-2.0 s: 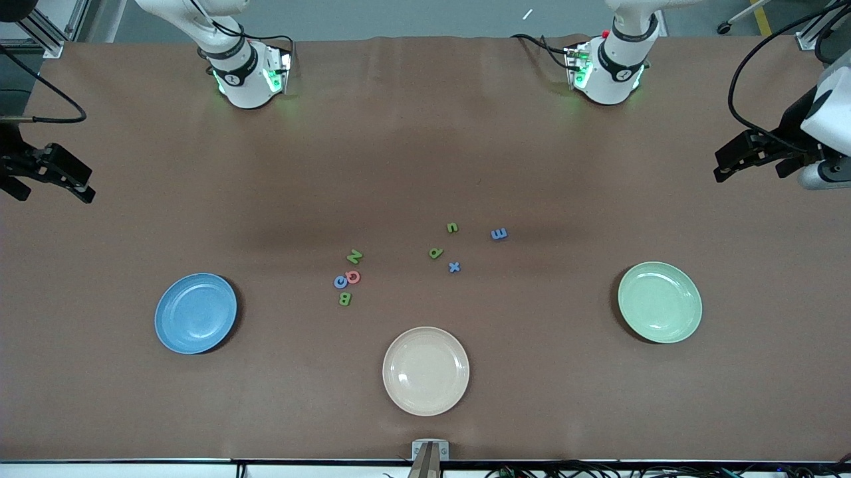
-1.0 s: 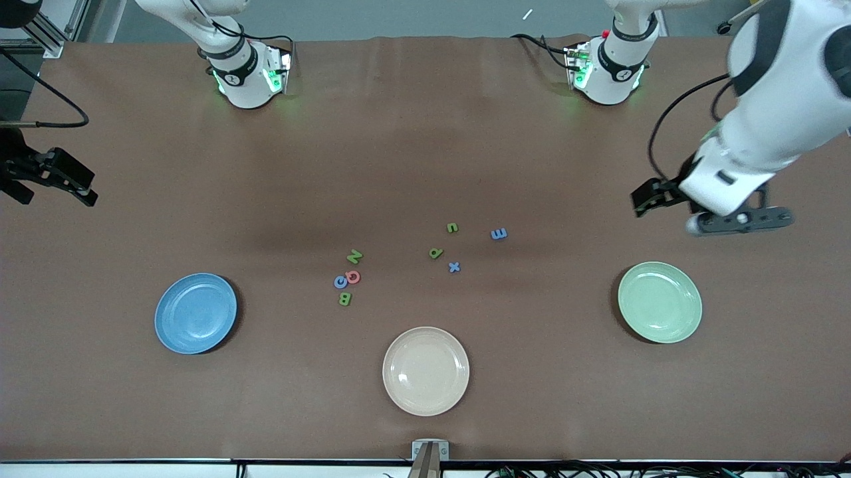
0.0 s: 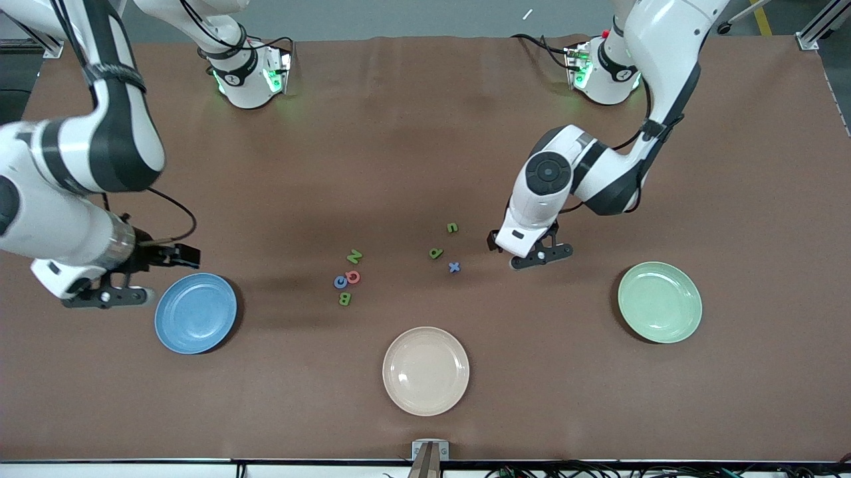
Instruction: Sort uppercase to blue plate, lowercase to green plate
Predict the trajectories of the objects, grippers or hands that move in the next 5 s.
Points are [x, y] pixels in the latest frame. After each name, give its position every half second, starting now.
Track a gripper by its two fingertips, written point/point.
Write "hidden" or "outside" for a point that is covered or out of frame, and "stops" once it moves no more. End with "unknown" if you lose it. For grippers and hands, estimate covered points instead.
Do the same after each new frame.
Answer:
blue letter m: hidden hidden hidden hidden hidden [589, 281] [642, 293] [662, 304] [654, 307] stops
robot's left gripper: [500, 249]/[535, 240] [494, 252]/[525, 240] [487, 238]/[517, 227] [486, 237]/[514, 227] [494, 239]/[507, 233] [547, 271]/[562, 265] [645, 295]/[661, 293] [655, 303]/[685, 301] [584, 284]/[621, 280] [484, 246]/[519, 240] [443, 230]/[468, 224]
robot's right gripper: [147, 264]/[193, 262] [239, 283]/[279, 281] [320, 293]/[354, 298] [321, 298]/[354, 304] [330, 298]/[357, 303] [343, 302]/[353, 304] [314, 320]/[323, 322] [221, 319]/[232, 319] [175, 310]/[185, 309] [185, 315]/[207, 311] [258, 306]/[286, 308]

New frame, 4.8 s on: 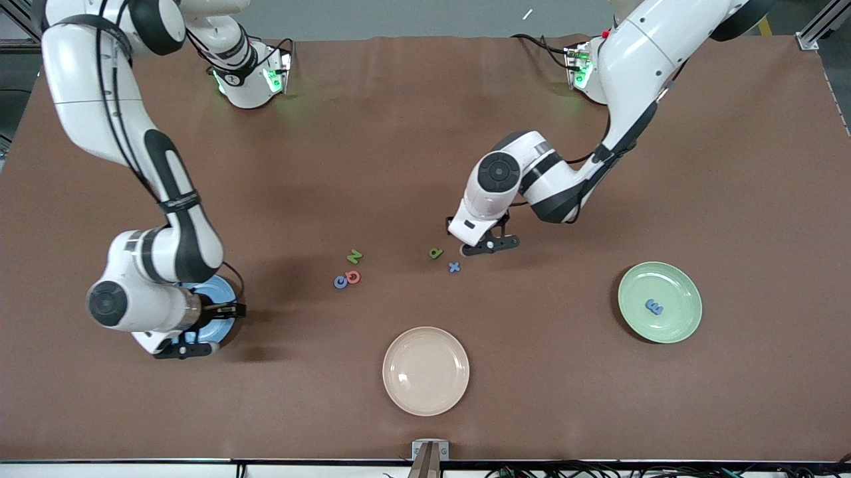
green letter N: [354, 256] [354, 256] [354, 256] [354, 256] hidden hidden hidden [294, 301] [225, 318] [209, 319] hidden
robot's left gripper: [456, 233]/[484, 228] [439, 234]/[462, 227] [440, 235]/[456, 229] [451, 244]/[460, 240] [516, 279]/[525, 275] [601, 298]/[611, 294] [667, 299]/[677, 297] [667, 300]/[679, 297] [621, 297]/[656, 289] [548, 285]/[581, 269] [475, 275]/[506, 256]
robot's right gripper: [217, 315]/[243, 313] [294, 293]/[321, 299] [326, 266]/[351, 274] [338, 248]/[362, 258] [347, 246]/[368, 256] [351, 249]/[365, 256] [353, 251]/[363, 255] [304, 289]/[316, 292] [215, 315]/[228, 315] [202, 314]/[216, 313] [209, 316]/[235, 316]

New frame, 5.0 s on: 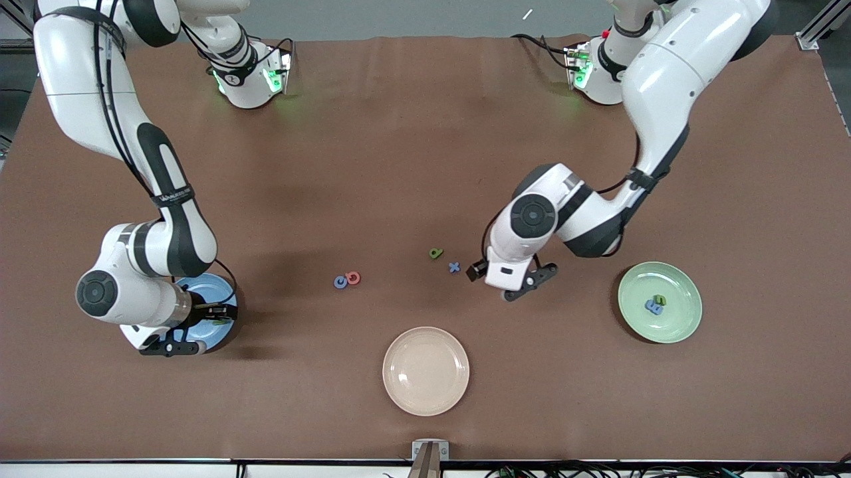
blue letter G: [340, 281] [340, 281] hidden hidden hidden hidden hidden hidden [183, 324] hidden [183, 324]
blue letter x: [453, 267] hidden hidden hidden hidden hidden hidden hidden [648, 292] stops
robot's left gripper: [477, 275]/[508, 256] [441, 271]/[472, 257] [440, 272]/[462, 262] [445, 273]/[461, 267] [472, 284]/[481, 280] [550, 295]/[560, 292] [639, 296]/[649, 294] [643, 298]/[668, 296] [591, 297]/[628, 294] [489, 270]/[524, 262] [444, 266]/[473, 248]
robot's right gripper: [208, 316]/[234, 315] [273, 299]/[298, 306] [317, 282]/[339, 295] [334, 273]/[353, 287] [335, 274]/[350, 286] [337, 276]/[347, 283] [311, 290]/[322, 297] [206, 313]/[218, 315] [169, 314]/[184, 314] [187, 319]/[216, 322] [285, 289]/[313, 298]

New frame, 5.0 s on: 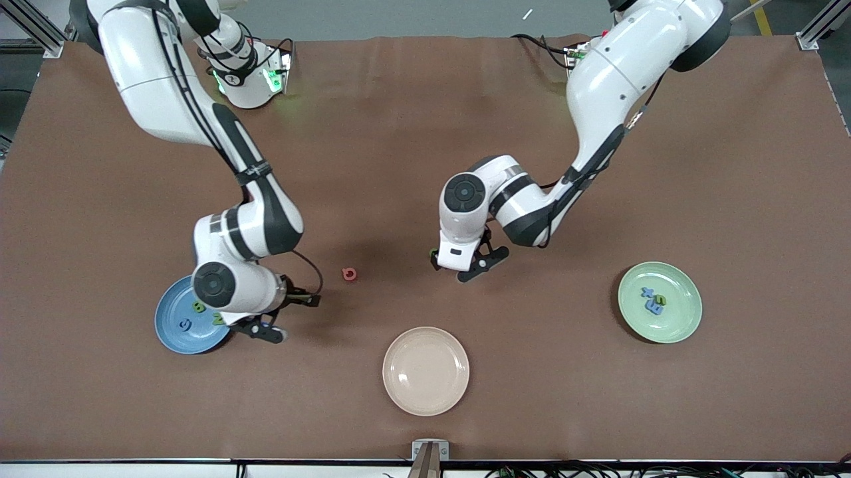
red letter Q: [350, 274] [350, 274] hidden hidden hidden hidden [203, 314] [218, 297] stops
green letter b: [435, 252] hidden hidden hidden hidden hidden hidden hidden hidden [637, 296] [637, 296]
robot's left gripper: [445, 266]/[474, 248] [433, 269]/[457, 247] [426, 261]/[450, 242] [426, 260]/[448, 242] [429, 260]/[441, 250] [456, 286]/[465, 277] [539, 306]/[552, 298] [625, 308]/[638, 301] [646, 301]/[662, 294] [643, 306]/[682, 296] [690, 299]/[741, 289]
robot's right gripper: [283, 290]/[311, 299] [329, 277]/[355, 287] [338, 270]/[364, 280] [344, 271]/[358, 275] [332, 282]/[346, 286] [237, 313]/[252, 314] [183, 316]/[199, 315] [187, 306]/[214, 305] [123, 329]/[165, 324] [64, 275]/[112, 273] [19, 220]/[75, 219]

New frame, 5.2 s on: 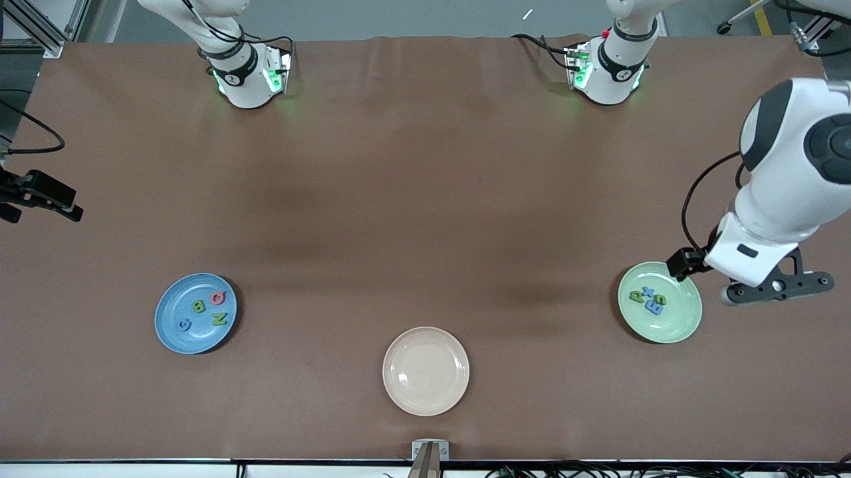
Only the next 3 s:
robot's left gripper: [680, 276]/[733, 268] [687, 233]/[741, 222] [719, 180]/[778, 175] [716, 158]/[775, 157] [735, 146]/[795, 145] [731, 147]/[790, 147] [726, 147]/[785, 147]
robot's right gripper: [22, 218]/[79, 217] [18, 218]/[76, 217] [9, 218]/[68, 217] stops

